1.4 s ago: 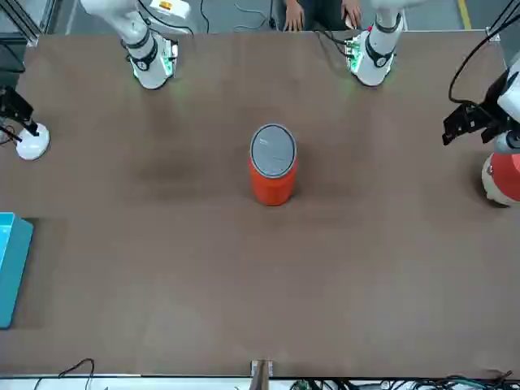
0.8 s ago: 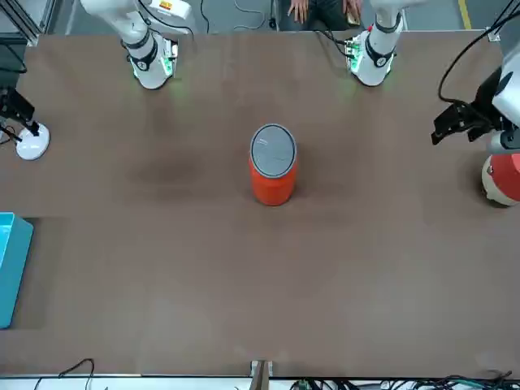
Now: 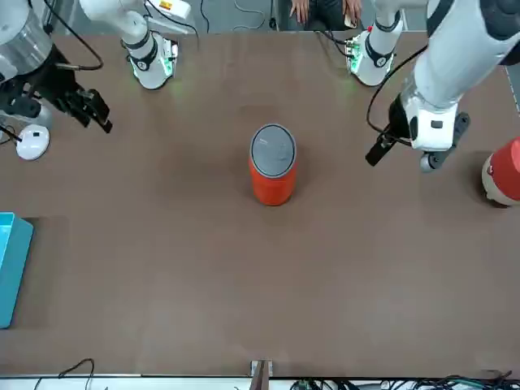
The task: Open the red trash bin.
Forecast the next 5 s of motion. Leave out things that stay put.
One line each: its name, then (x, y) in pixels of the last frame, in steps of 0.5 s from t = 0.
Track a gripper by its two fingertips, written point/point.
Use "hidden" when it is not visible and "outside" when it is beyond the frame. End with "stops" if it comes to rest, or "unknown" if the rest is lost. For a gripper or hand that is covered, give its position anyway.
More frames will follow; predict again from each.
left gripper: (107, 132)/(110, 128) (154, 128)/(157, 124) (202, 124)/(204, 120) (232, 130)/(235, 127) (247, 134)/(250, 131) (255, 139)/(258, 136) (260, 146)/(262, 143) (262, 151)/(265, 148) (256, 154)/(259, 150) (248, 157)/(251, 153) (161, 153)/(164, 148)
right gripper: (373, 165)/(367, 159) (348, 164)/(342, 161) (323, 163)/(317, 162) (307, 162)/(302, 161) (305, 160)/(300, 160) (305, 161)/(300, 160) (305, 161)/(300, 160) (305, 161)/(300, 160) (305, 161)/(300, 160) (305, 161)/(300, 160) (328, 164)/(320, 162)

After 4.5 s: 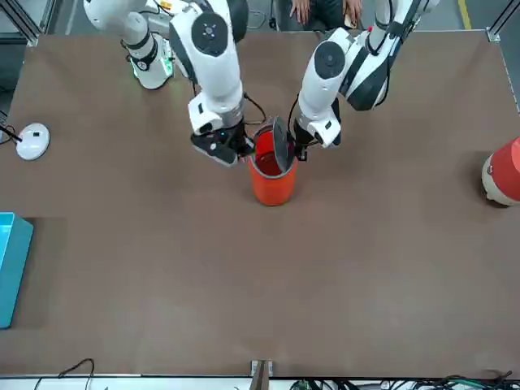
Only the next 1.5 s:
left gripper: (248, 157)/(251, 153) (161, 153)/(164, 148) (92, 147)/(95, 142) (34, 140)/(37, 135)
right gripper: (305, 161)/(300, 160) (328, 164)/(320, 162) (370, 165)/(362, 160) (425, 163)/(420, 157)

